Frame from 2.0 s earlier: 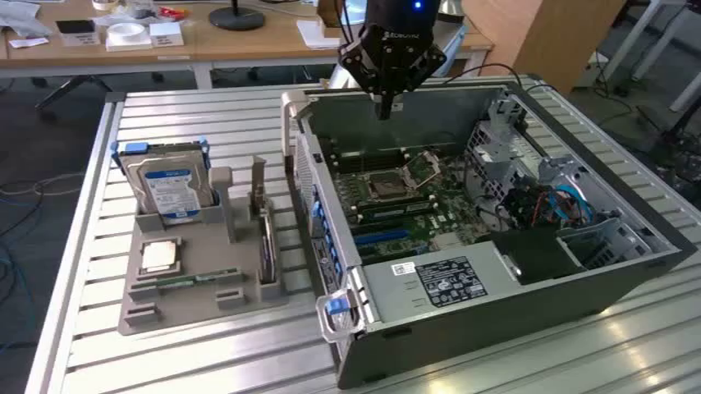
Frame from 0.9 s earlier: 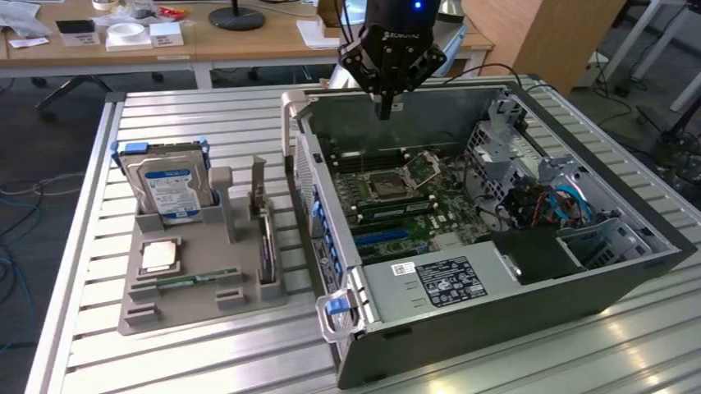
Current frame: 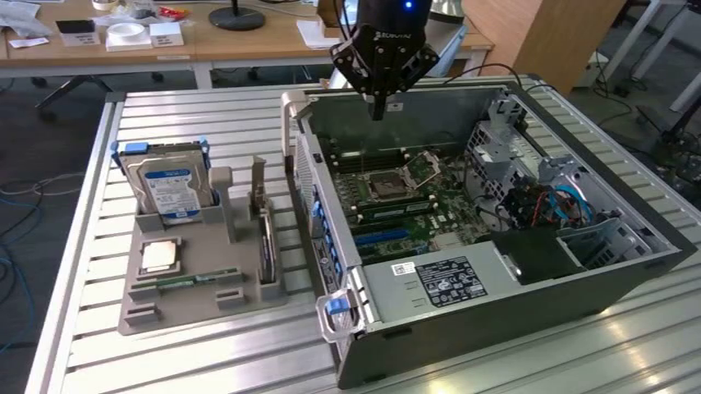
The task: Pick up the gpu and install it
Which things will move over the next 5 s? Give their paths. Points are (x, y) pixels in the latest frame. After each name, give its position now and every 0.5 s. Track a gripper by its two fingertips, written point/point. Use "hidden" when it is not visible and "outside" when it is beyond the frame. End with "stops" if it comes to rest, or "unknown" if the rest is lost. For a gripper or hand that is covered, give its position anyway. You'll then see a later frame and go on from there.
gripper: (374, 117)/(374, 117) (368, 118)/(368, 118) (363, 118)/(362, 118) (360, 118)/(359, 118) (357, 118)/(357, 118) (356, 119)/(355, 119) (354, 119)/(354, 119) (353, 119)/(353, 119) (351, 119)/(351, 119) (348, 119)/(347, 119) (344, 119)/(344, 119)

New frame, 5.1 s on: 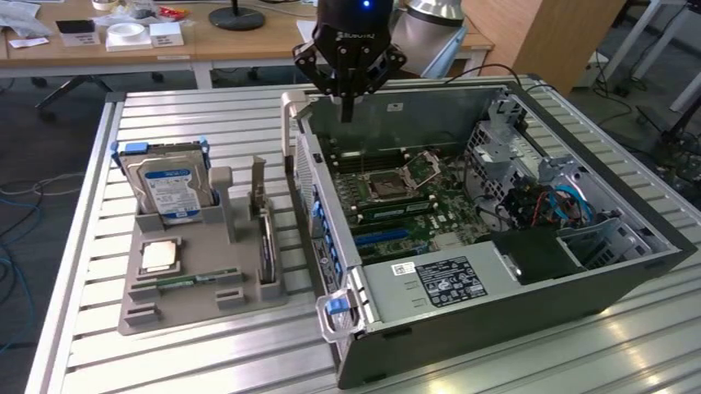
gripper: (344, 119)/(343, 119) (340, 120)/(340, 120) (336, 120)/(336, 120) (332, 120)/(332, 120) (328, 120)/(327, 120) (323, 121)/(323, 121) (318, 121)/(317, 121) (312, 121)/(312, 121) (307, 122)/(306, 122) (301, 122)/(301, 122) (294, 123)/(294, 123)

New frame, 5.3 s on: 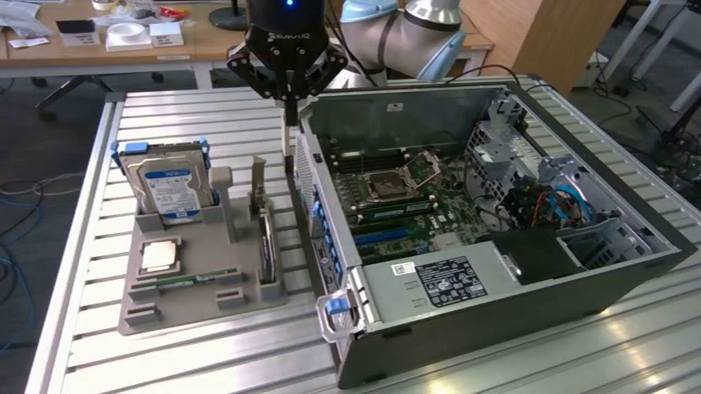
gripper: (290, 123)/(289, 123) (282, 124)/(281, 124) (274, 125)/(273, 126) (266, 127)/(265, 127) (258, 128)/(258, 128) (255, 129)/(254, 129) (253, 129)/(252, 129) (251, 129)/(251, 129) (250, 132)/(250, 132) (250, 139)/(250, 139) (251, 146)/(250, 146)

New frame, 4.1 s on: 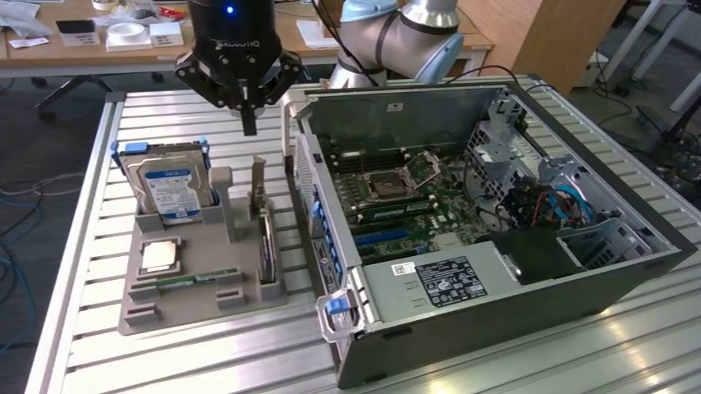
gripper: (250, 133)/(250, 133) (250, 140)/(250, 140) (251, 148)/(250, 148) (251, 155)/(250, 155) (251, 159)/(251, 159) (251, 163)/(251, 163) (251, 163)/(251, 163) (251, 163)/(251, 163) (252, 163)/(251, 163) (260, 163)/(242, 164) (268, 161)/(233, 164)

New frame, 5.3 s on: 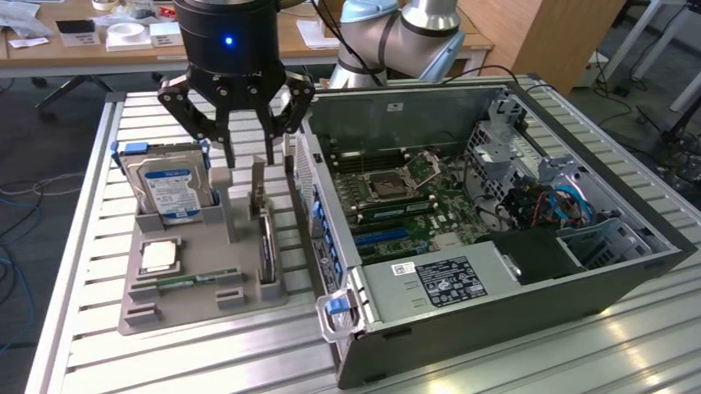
gripper: (268, 162)/(233, 164) (269, 167)/(234, 170) (269, 173)/(235, 176) (269, 177)/(235, 179) (269, 179)/(236, 182) (270, 184)/(237, 187) stops

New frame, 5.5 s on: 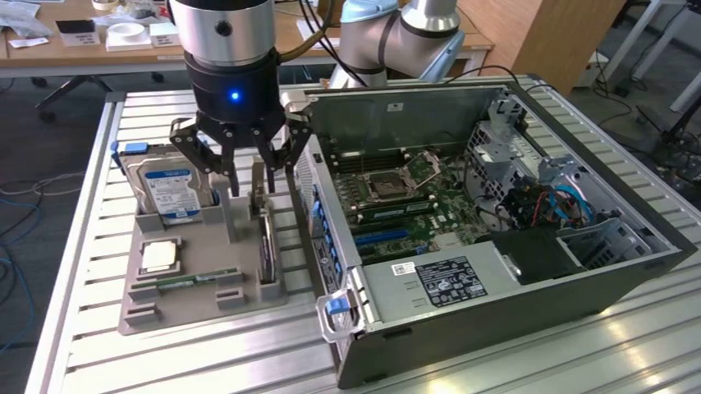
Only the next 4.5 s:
gripper: (270, 190)/(238, 193) (270, 193)/(238, 196) (270, 195)/(238, 198) (270, 195)/(239, 198) (271, 198)/(239, 201) (271, 198)/(239, 201) (271, 199)/(239, 202) (271, 204)/(240, 207) stops

